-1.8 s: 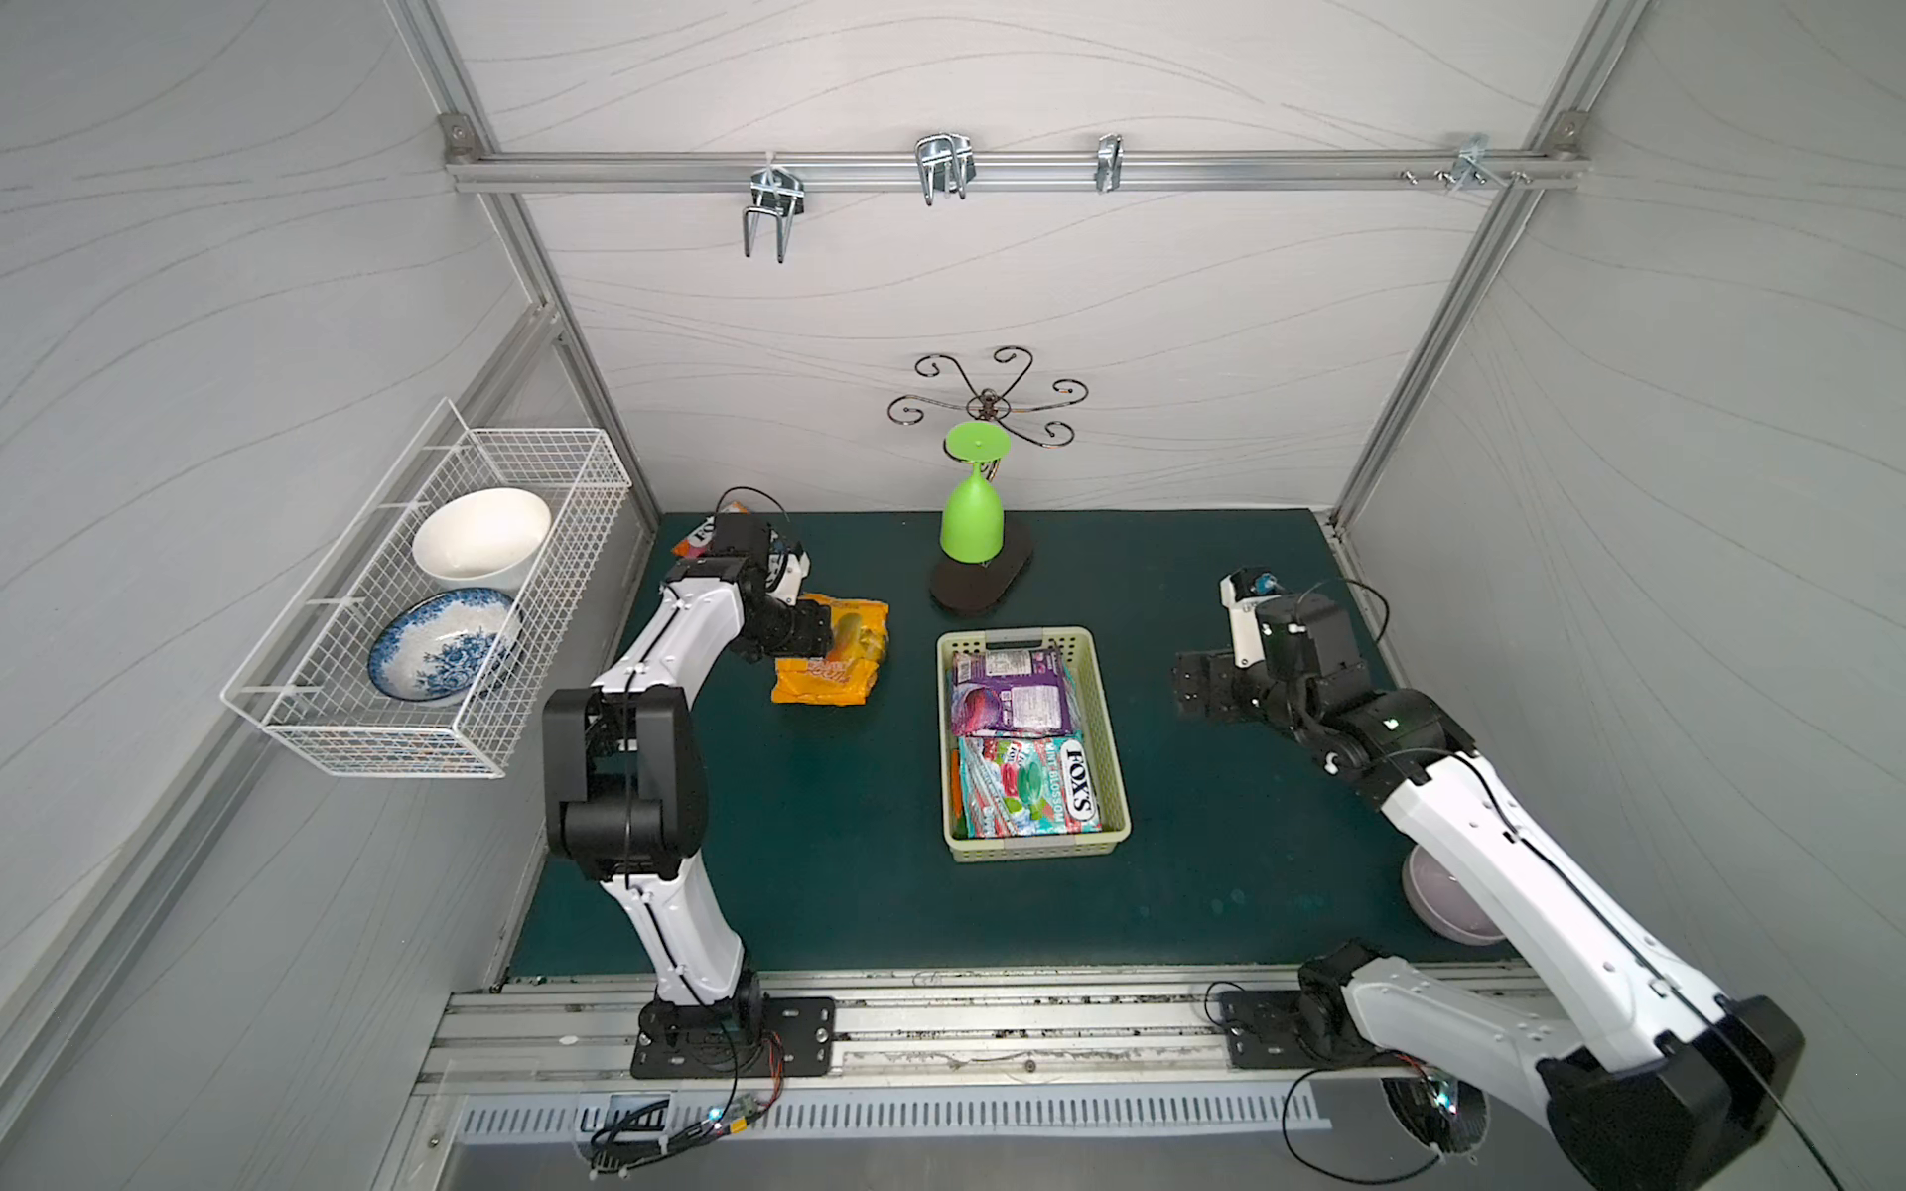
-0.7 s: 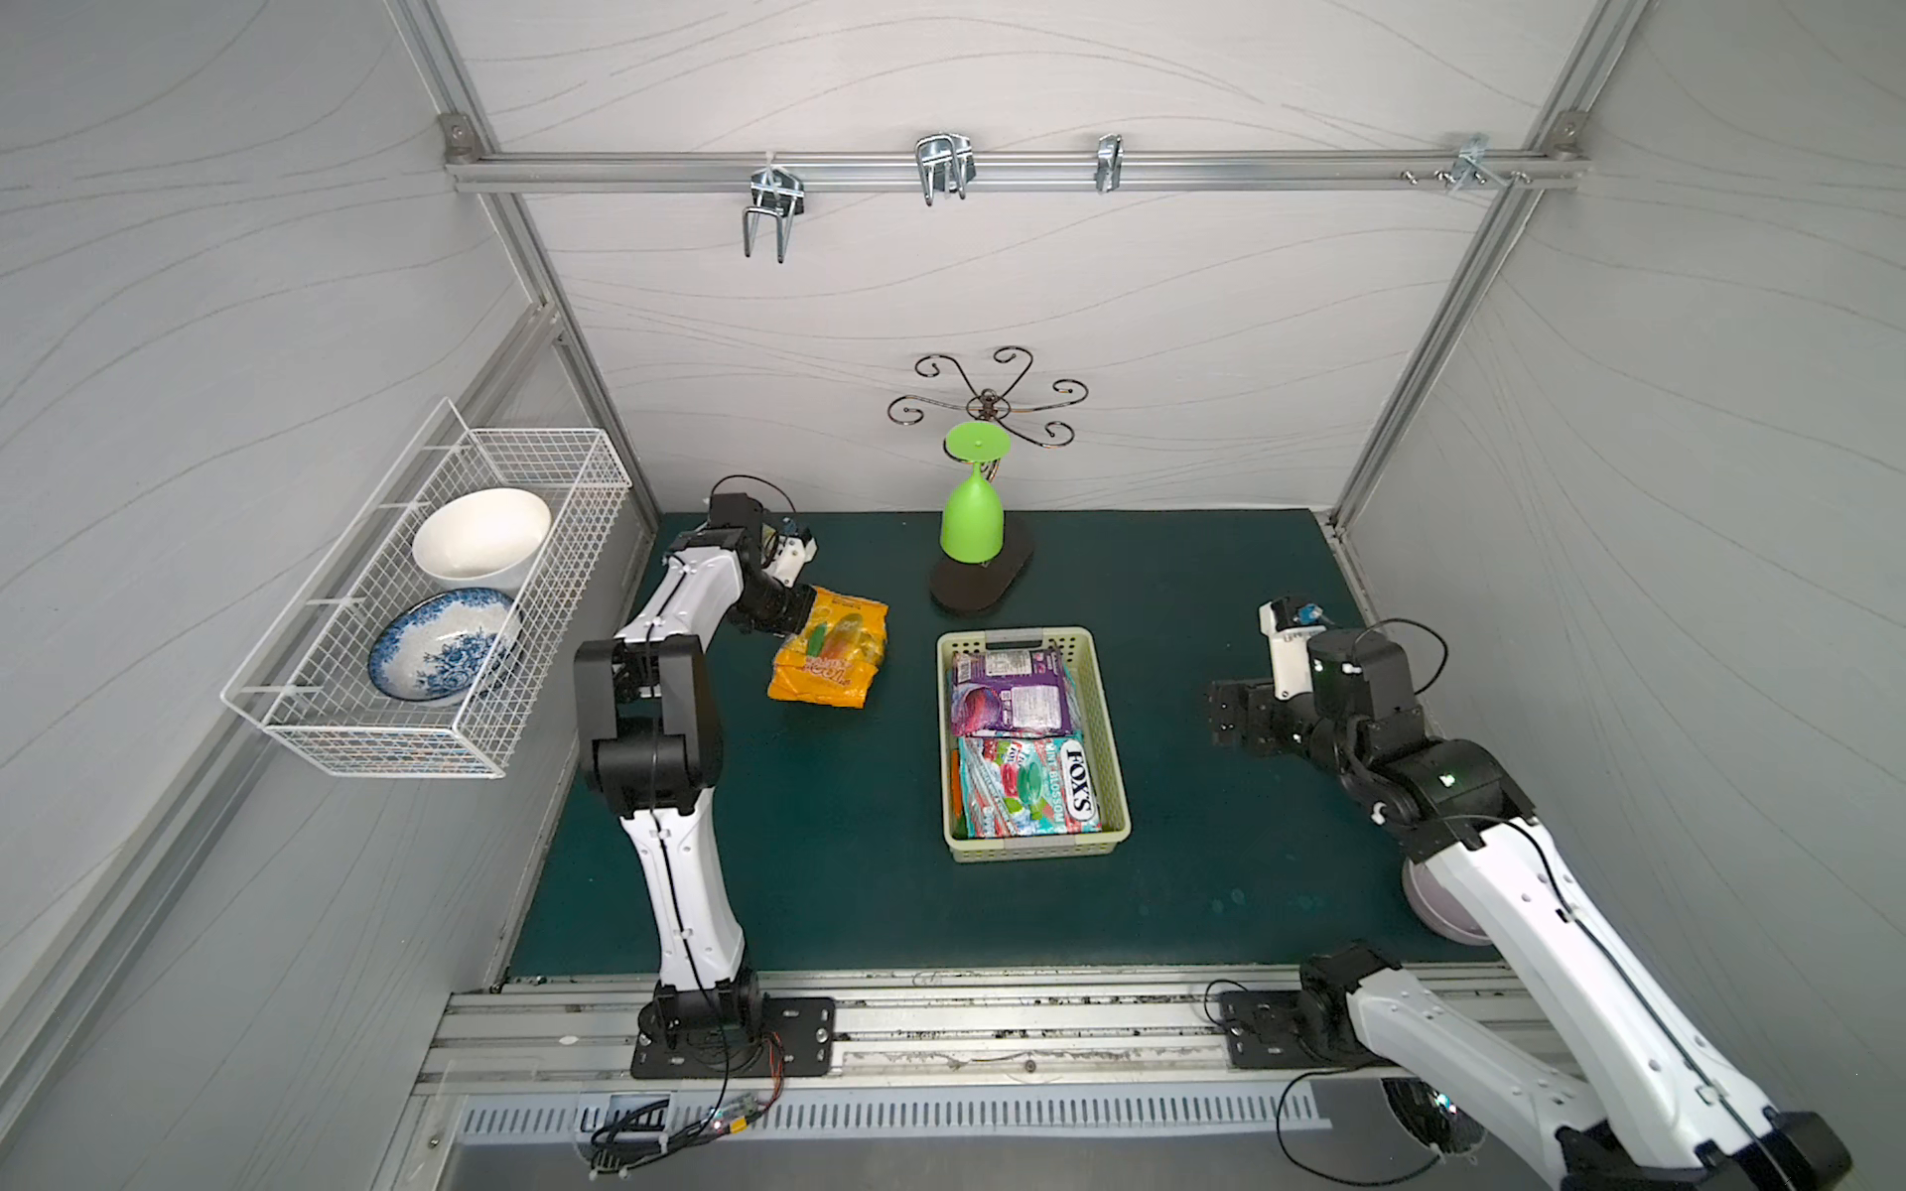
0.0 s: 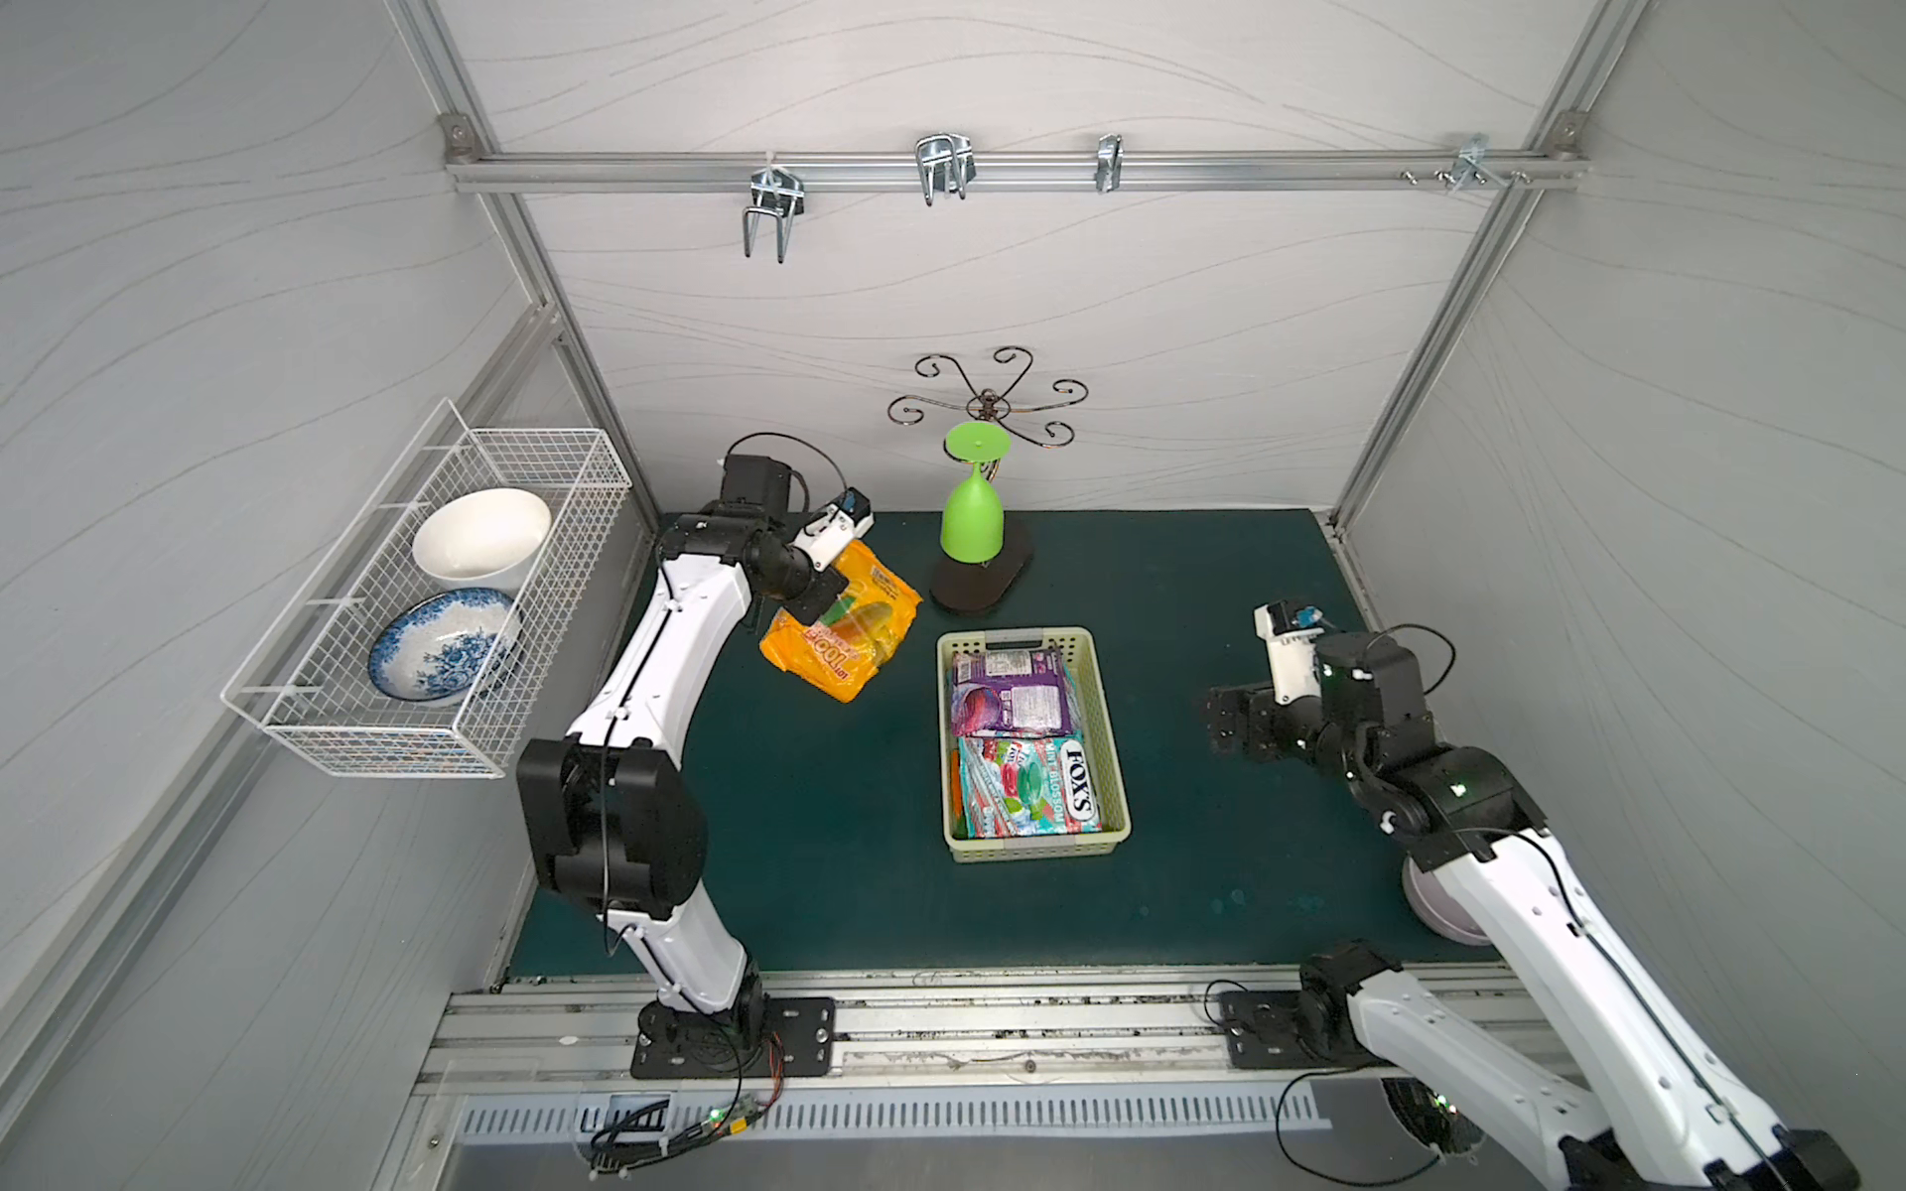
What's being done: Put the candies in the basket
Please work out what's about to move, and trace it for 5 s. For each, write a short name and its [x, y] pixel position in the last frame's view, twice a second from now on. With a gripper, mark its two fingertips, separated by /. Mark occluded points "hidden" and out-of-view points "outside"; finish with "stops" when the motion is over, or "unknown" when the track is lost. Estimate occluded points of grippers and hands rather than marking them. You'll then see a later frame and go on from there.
yellow candy bag: [840, 622] [896, 653] [964, 674] [1000, 679] stops
left gripper: [825, 616]/[837, 598] [884, 639]/[890, 621] [958, 656]/[961, 638] [995, 661]/[998, 646] [1013, 658]/[1016, 641] [1006, 641]/[1015, 617] [941, 646]/[960, 606] [873, 672]/[893, 623] [857, 682]/[875, 631] [859, 679]/[874, 627] [848, 665]/[854, 609]
right gripper: [1206, 750]/[1200, 694] [1203, 753]/[1197, 697] [1203, 764]/[1195, 710] [1207, 773]/[1198, 720] [1206, 770]/[1195, 718] [1195, 760]/[1183, 708] [1126, 742]/[1110, 695] [1031, 707]/[1016, 662] [991, 694]/[977, 649] [989, 707]/[968, 665] [1006, 699]/[986, 652]

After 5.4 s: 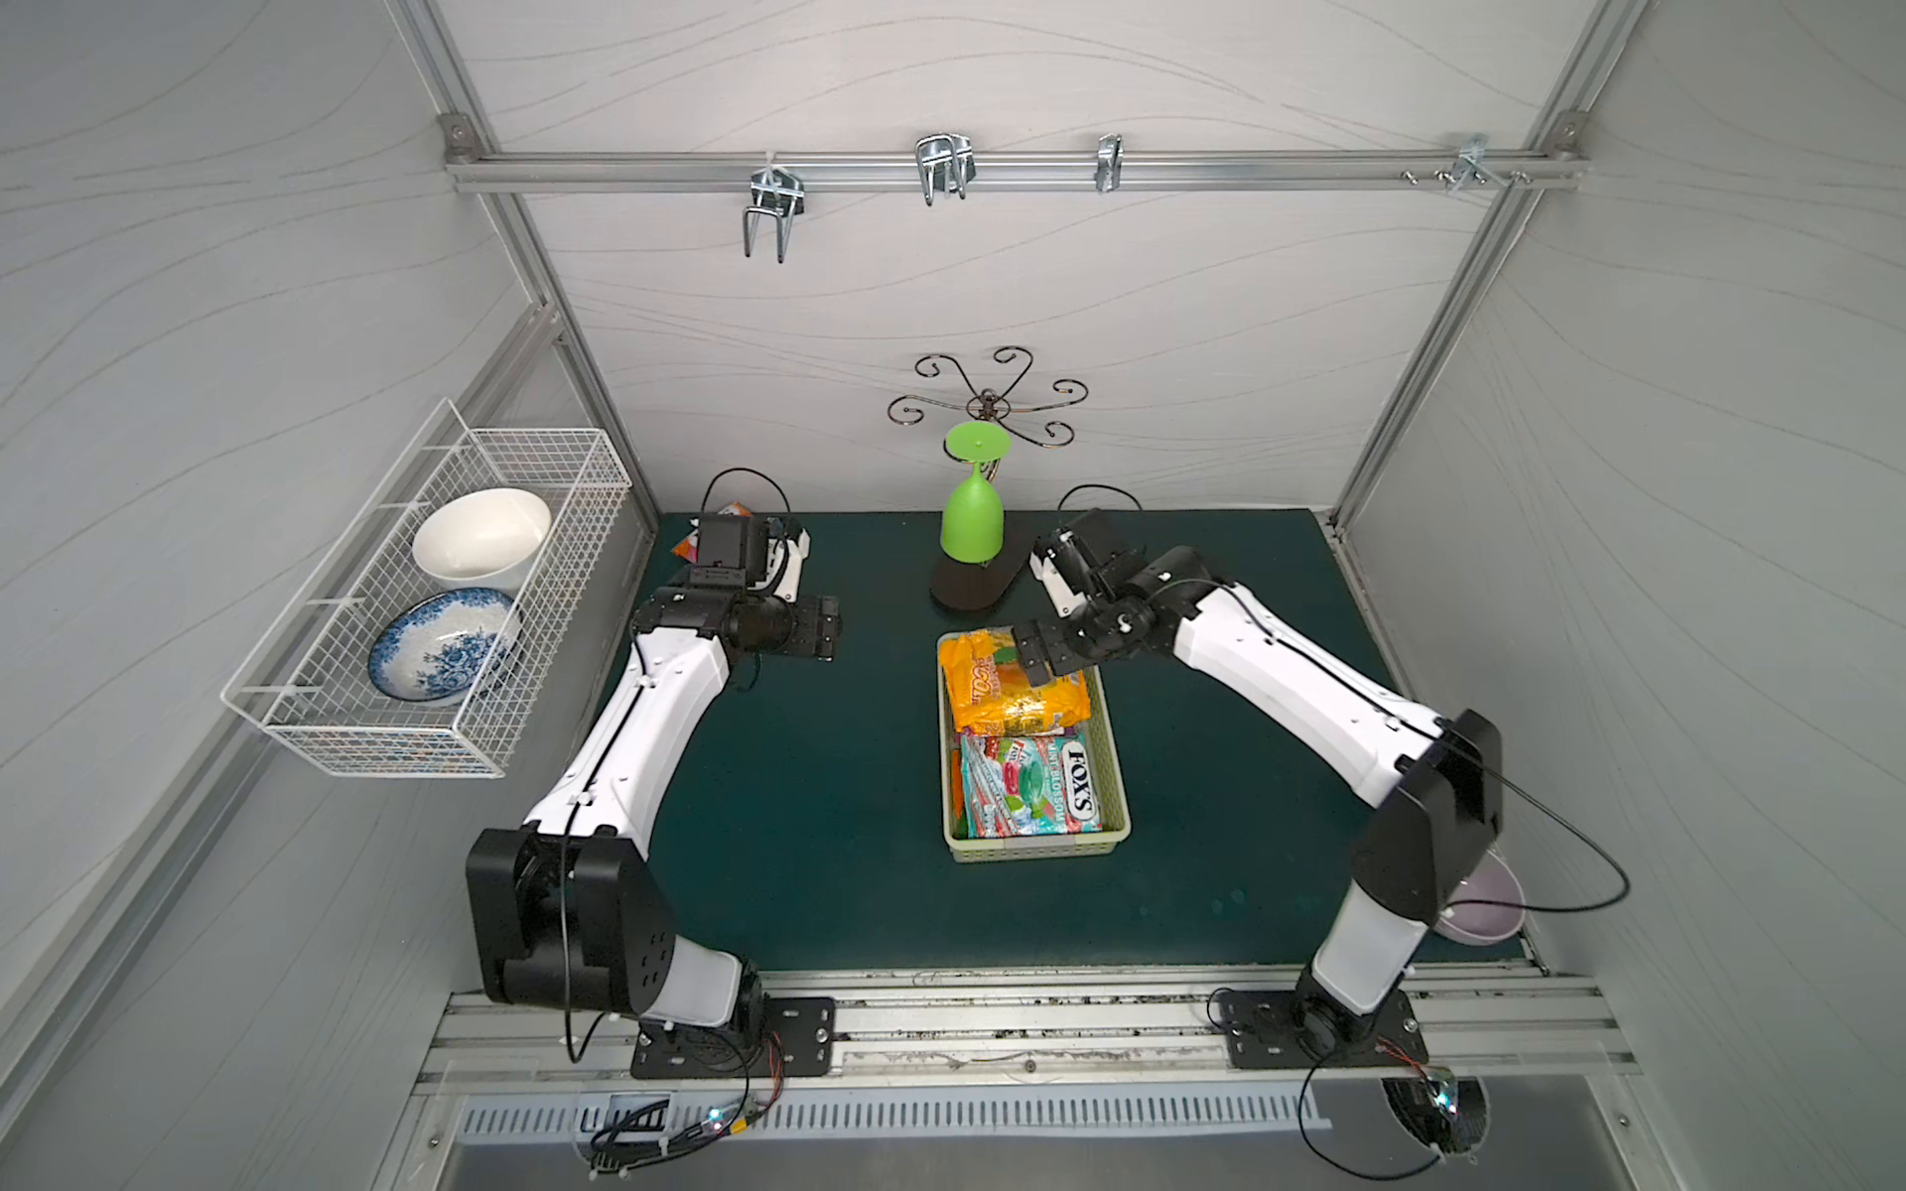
orange candy bag: [736, 548] [736, 548] [736, 548] [736, 548] [735, 547] [733, 545] [743, 560] [757, 577] [808, 598] [899, 657] [950, 692]
left gripper: [834, 658]/[840, 601] [810, 661]/[828, 613] [774, 637]/[801, 595] [764, 615]/[794, 585] [755, 604]/[782, 580] [750, 593]/[768, 578] [751, 594]/[767, 577] [743, 580]/[756, 565] [767, 590]/[779, 575] [849, 637]/[861, 622] [902, 668]/[914, 653]
right gripper: [1028, 682]/[1010, 628] [1141, 715]/[1126, 664] [1167, 747]/[1158, 694] [1170, 747]/[1162, 691] [1171, 747]/[1162, 691] [1173, 747]/[1162, 691] [1173, 749]/[1160, 693] [1171, 755]/[1154, 701] [1125, 752]/[1100, 702] [1031, 748]/[998, 700] [991, 742]/[958, 697]

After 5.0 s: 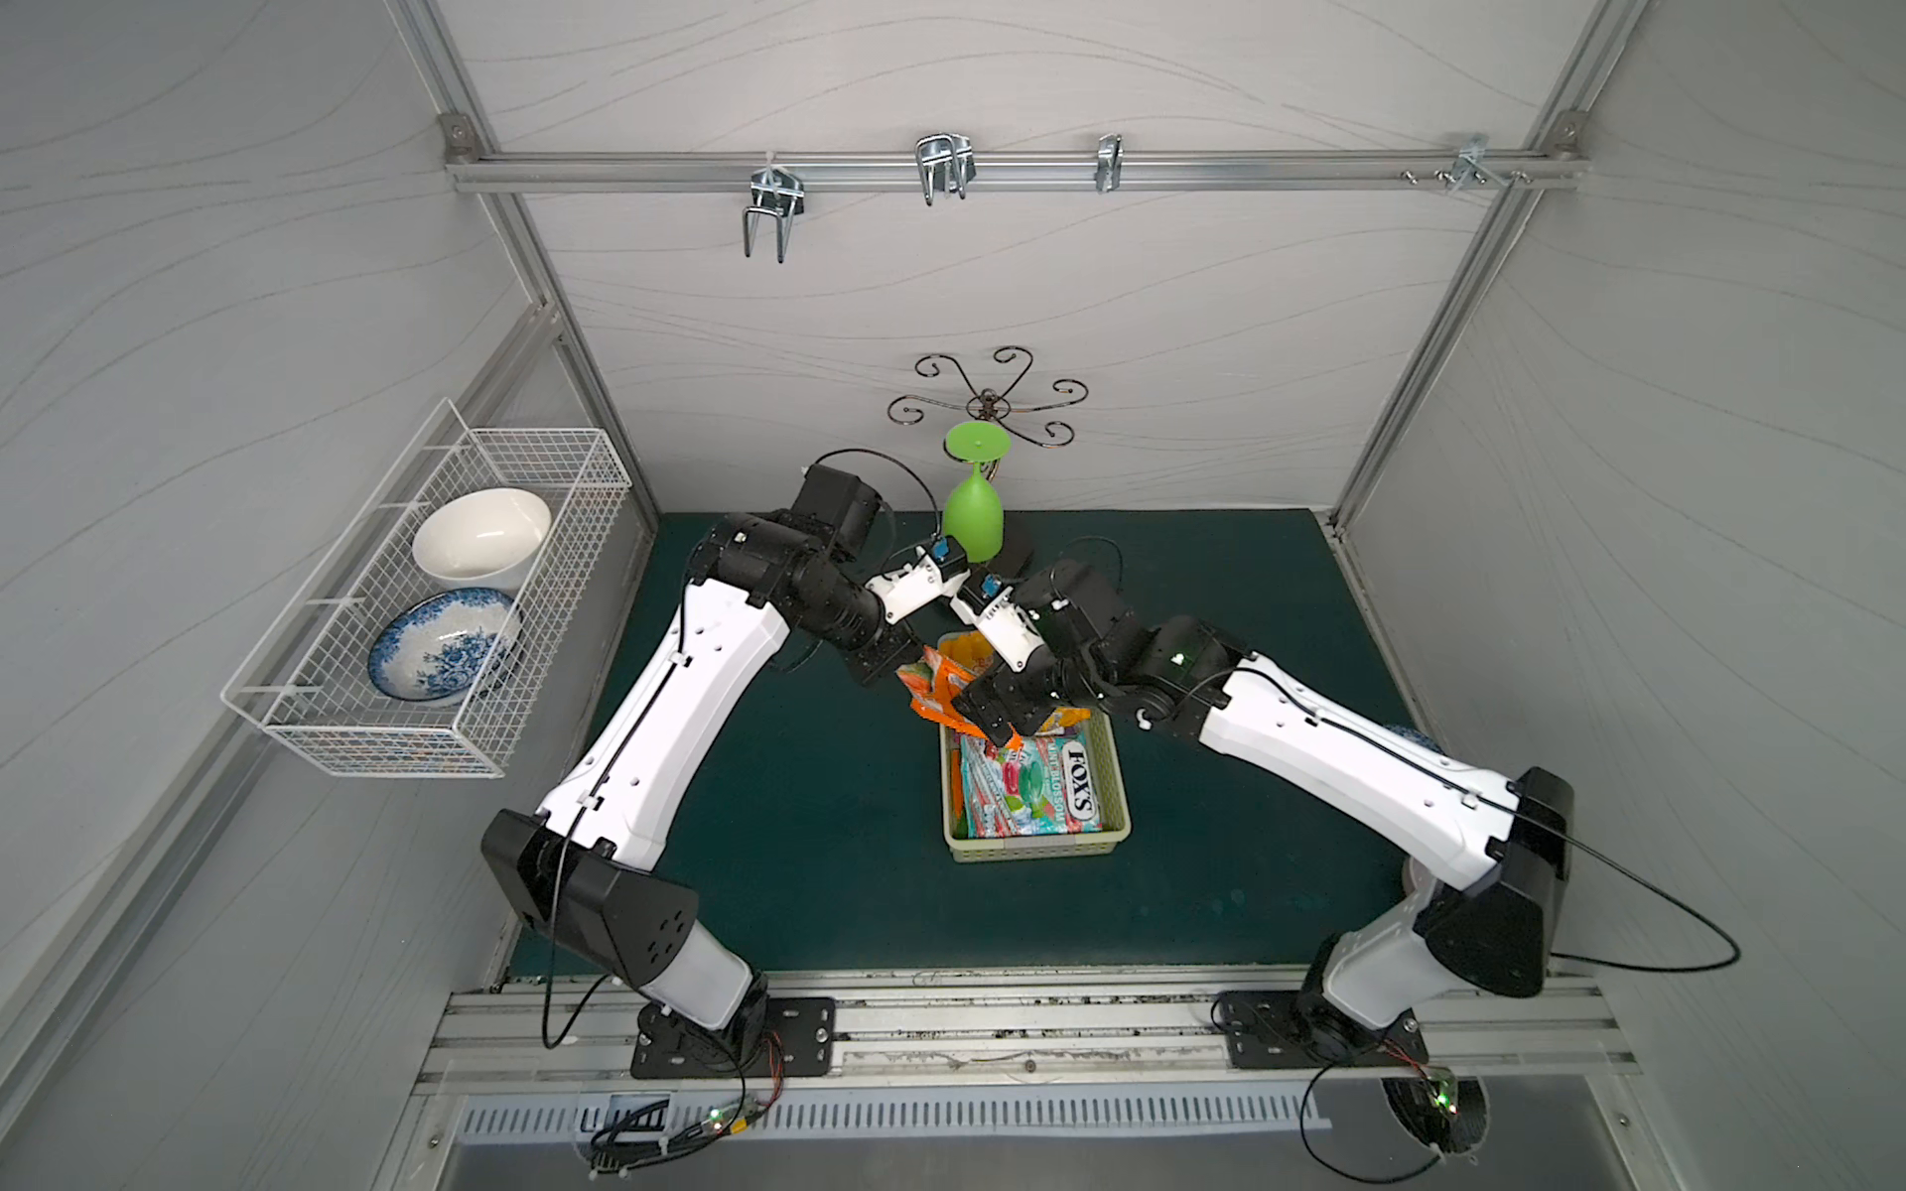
orange candy bag: [953, 694] [963, 690] [995, 706] [1021, 745] [1033, 765] [1033, 765] [1033, 771] [1030, 775] [1023, 763] [1016, 738] [1034, 778]
left gripper: [905, 670]/[917, 655] [882, 679]/[911, 638] [856, 669]/[880, 614] [837, 663]/[852, 604] stops
right gripper: [989, 741]/[956, 697] [993, 713]/[979, 694] [1027, 716]/[1019, 701] [1063, 746]/[1059, 725] [1123, 741]/[1129, 688] [1063, 718]/[1051, 676] [1060, 740]/[1048, 704] [1063, 738]/[1055, 716] [1062, 729]/[1056, 716] [1060, 715]/[1054, 703] [1092, 766]/[1089, 753]

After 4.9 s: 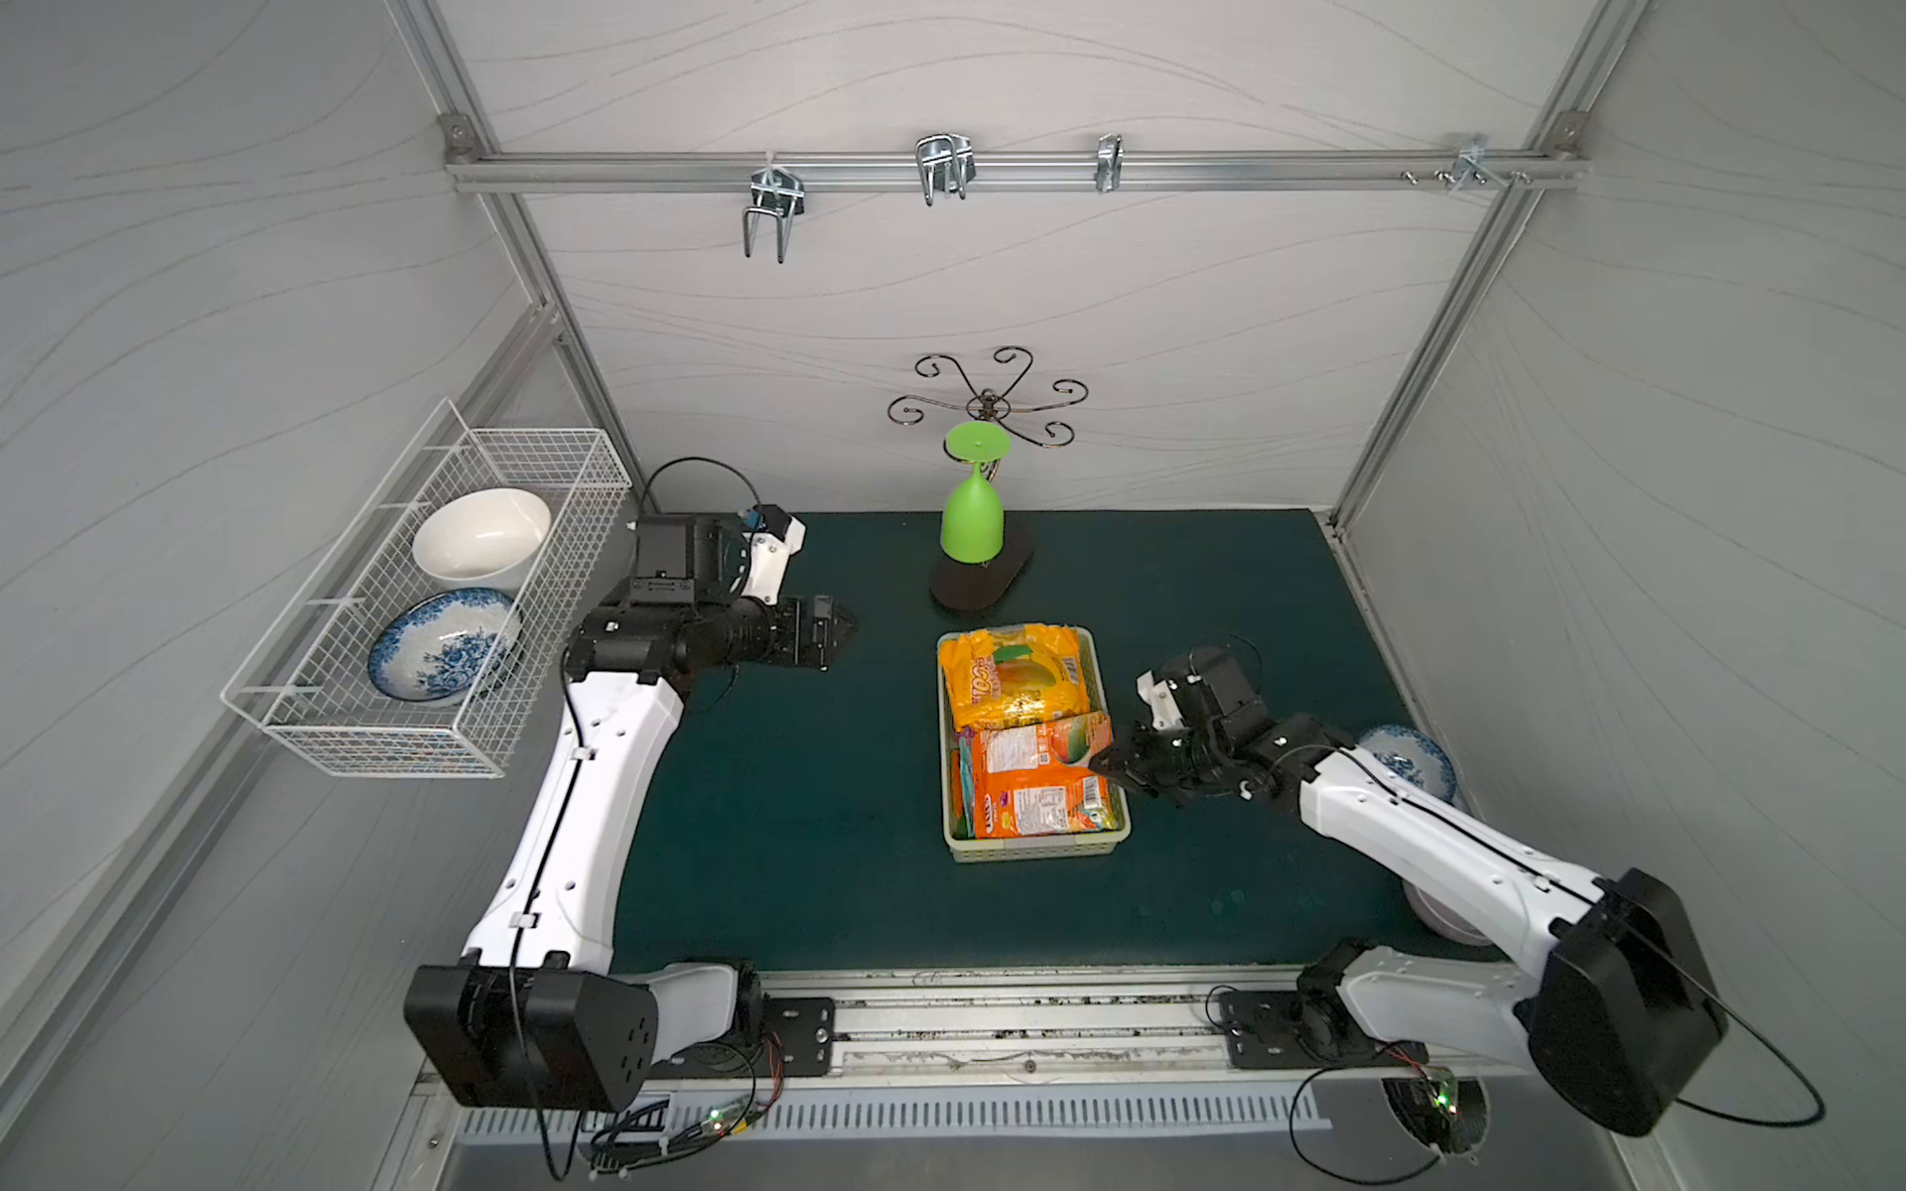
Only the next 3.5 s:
left gripper: [837, 664]/[852, 607] [834, 674]/[844, 617] [830, 692]/[837, 637] [833, 723]/[837, 675] [834, 744]/[837, 700] [828, 729]/[825, 688] stops
right gripper: [1096, 765]/[1093, 753] [1076, 770]/[1076, 751] [1124, 733]/[1126, 695] [1178, 713]/[1181, 663] [1215, 721]/[1215, 670] stops

